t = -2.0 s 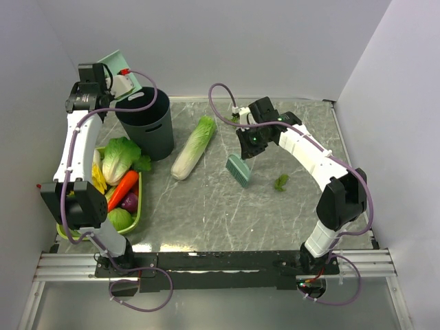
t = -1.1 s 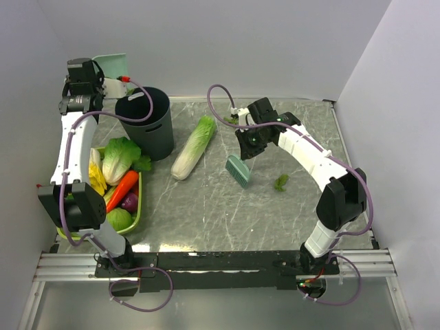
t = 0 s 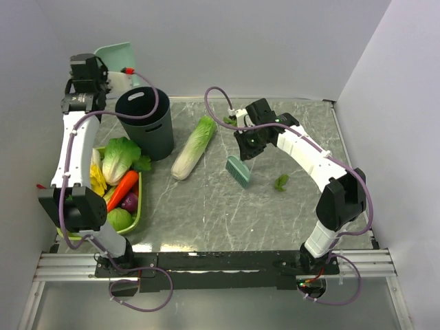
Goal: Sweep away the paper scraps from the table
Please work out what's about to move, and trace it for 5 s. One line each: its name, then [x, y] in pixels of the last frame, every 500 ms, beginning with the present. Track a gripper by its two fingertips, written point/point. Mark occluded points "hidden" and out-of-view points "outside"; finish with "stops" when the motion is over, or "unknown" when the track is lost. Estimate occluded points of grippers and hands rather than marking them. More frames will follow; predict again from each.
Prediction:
teal dustpan: [115, 67] [180, 118] [201, 171] [199, 194] [201, 191] [202, 186] [202, 185] [199, 185] [196, 188] [191, 195] [193, 194]
teal hand brush: [240, 168] [251, 116] [250, 101] [244, 115] [259, 122] [277, 114] [274, 129] [250, 145] [249, 144] [231, 152] [230, 158]
green paper scrap: [232, 121] [232, 121] [232, 122] [234, 123] [246, 142] [251, 150] [241, 154] [216, 164] [213, 164] [212, 163] [216, 166]
green paper scrap: hidden [279, 133] [279, 133] [279, 133] [279, 133] [279, 133] [266, 141] [237, 166] [239, 175] stops
robot's left gripper: [78, 73]/[80, 78] [151, 118]/[153, 124] [166, 185]/[167, 190] [165, 199]/[166, 203] [168, 198]/[169, 202] [171, 192]/[173, 196] [171, 192]/[173, 196] [170, 191]/[172, 195] [165, 193]/[167, 197] [160, 201]/[162, 205] [162, 201]/[165, 208]
robot's right gripper: [242, 159]/[243, 158] [259, 111]/[259, 110] [243, 94]/[244, 93] [238, 113]/[237, 112] [258, 135]/[258, 134] [277, 107]/[278, 106] [274, 127]/[275, 126] [253, 137]/[254, 136] [248, 135]/[248, 134] [226, 145]/[226, 144] [222, 151]/[222, 150]

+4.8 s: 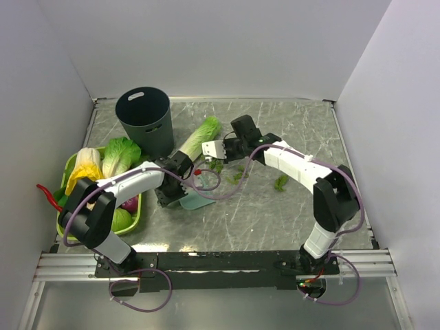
teal dustpan: [192, 195] [193, 194] [193, 193] [193, 194] [196, 186] [202, 188] [211, 184] [204, 188] [212, 195] [218, 186] [220, 175]
teal hand brush: [230, 156] [229, 163] [231, 170] [255, 170] [264, 157] [253, 171] [238, 178] [256, 172] [249, 182] [248, 163] [255, 151]
green paper scrap: [215, 165] [217, 168] [221, 172] [225, 175] [227, 175] [224, 177] [207, 189] [201, 194] [208, 199] [214, 188] [215, 177]
green paper scrap: [239, 175] [238, 176] hidden [234, 179] [238, 176] [234, 178] [214, 190] [209, 194] [218, 200] [223, 187] [224, 176]
green paper scrap: [281, 182] [281, 182] [281, 182] [281, 182] [281, 182] [270, 186] [239, 197] [239, 195] [233, 195] [235, 183] [234, 171]
robot's left gripper: [163, 202]/[164, 206] [158, 201]/[163, 210] [161, 202]/[164, 207] [160, 203]/[162, 208] [164, 190]/[166, 195] [170, 191]/[171, 197] [178, 186]/[180, 191] [170, 189]/[172, 195] [181, 197]/[182, 202] [184, 193]/[185, 199] [188, 184]/[190, 189]
robot's right gripper: [225, 151]/[225, 150] [223, 158]/[223, 157] [239, 169]/[238, 168] [252, 170]/[252, 169] [263, 151]/[264, 150] [252, 161]/[253, 161] [238, 164]/[239, 164] [263, 168]/[264, 167] [247, 170]/[248, 170] [252, 157]/[253, 157] [268, 138]/[270, 138]

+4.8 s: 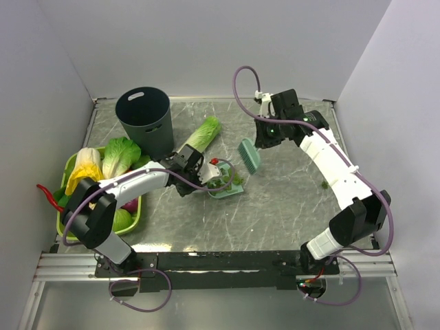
teal dustpan: [221, 181] [219, 167] [218, 150] [217, 127] [181, 100] [136, 84] [119, 82] [114, 84] [113, 84] [112, 64] [170, 86]
teal hand brush: [251, 153] [259, 149] [265, 148] [264, 149] [262, 150] [261, 155] [261, 156] [261, 162] [260, 162] [260, 162] [278, 153]
green paper scrap: [216, 184] [214, 169] [213, 153] [213, 131] [181, 105] [143, 92] [127, 86] [118, 87] [135, 105] hidden hidden
green paper scrap: [225, 181] [224, 169] [223, 153] [221, 130] [188, 101] [148, 87] [136, 86] [133, 91] [141, 111] hidden hidden
green paper scrap: [236, 178] [232, 162] [229, 144] [227, 120] [192, 93] [150, 78] [134, 77] [136, 86] [143, 98] hidden hidden
robot's left gripper: [188, 188]/[190, 193] [187, 179]/[190, 184] [188, 168]/[191, 173] [189, 152]/[192, 156] [158, 125]/[163, 129] [115, 117]/[121, 120] [88, 110]/[94, 114] [77, 92]/[80, 99] [76, 90]/[77, 97] [72, 86]/[75, 93] [125, 74]/[130, 80]
robot's right gripper: [257, 145]/[258, 144] [271, 138]/[272, 137] [268, 140]/[269, 140] [268, 141]/[269, 141] [266, 142]/[267, 142] [265, 146]/[266, 146] [265, 148]/[266, 148] [264, 153]/[266, 153] [264, 153]/[265, 153] [264, 153]/[265, 153] [272, 147]/[273, 147]

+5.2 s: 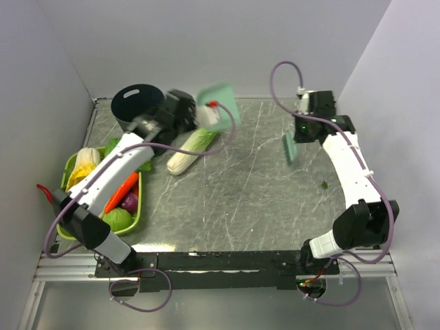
teal dustpan: [214, 110] [226, 178] [224, 185] [222, 188] [221, 188] [221, 189] [222, 188] [225, 184] [225, 176] [184, 106] [124, 74]
teal hand brush: [291, 146] hidden [331, 181] [306, 175] [293, 169] [257, 165] [261, 165] [272, 158] [279, 149] stops
tiny green paper scrap: [324, 184] [324, 184] [324, 184] [283, 185] [262, 184] [242, 183] [240, 182] [237, 184] [230, 182] [187, 122] hidden
robot's left gripper: [177, 117]/[180, 123] [194, 180]/[195, 186] [193, 184]/[194, 190] [191, 188]/[191, 193] [189, 188]/[190, 193] [189, 189]/[189, 194] [190, 190]/[191, 195] [192, 188]/[193, 194] [194, 184]/[195, 189] [167, 126]/[171, 131] [93, 103]/[99, 107]
robot's right gripper: [296, 139]/[297, 139] [348, 162]/[349, 162] [341, 170]/[342, 170] [293, 170]/[294, 170] [298, 161]/[299, 161] [254, 159]/[255, 158] [275, 155]/[276, 155] [249, 157]/[250, 157] [285, 141]/[286, 141] [291, 141]/[292, 141] [289, 143]/[290, 142]

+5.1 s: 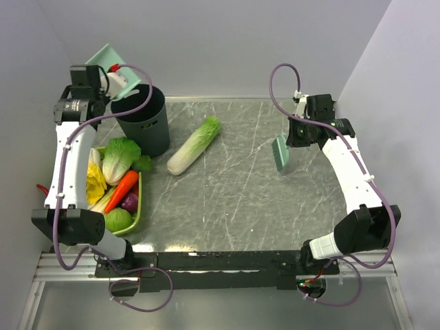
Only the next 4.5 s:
teal dustpan: [112, 73] [108, 72] [106, 64] [178, 74] [220, 143] [232, 167] [230, 172] [228, 176] stops
teal hand brush: [282, 151] [280, 155] [282, 156] [289, 140] [288, 156] [286, 167] [286, 176] [285, 186] stops
robot's left gripper: [78, 102]/[84, 107] [64, 67]/[64, 74] [62, 53]/[63, 60] [143, 82]/[145, 89] [188, 160]/[190, 165] [201, 178]/[203, 183] [200, 184]/[202, 188] [197, 186]/[201, 192] [193, 176]/[204, 192] [189, 129]/[205, 144]
robot's right gripper: [288, 143]/[289, 143] [286, 147]/[287, 147] [287, 149]/[288, 149] [292, 140]/[293, 139] [288, 162]/[288, 161] [288, 176]/[288, 175] [287, 189]/[287, 188] [289, 212]/[290, 195] [287, 209]/[297, 187] [290, 160]/[314, 153]

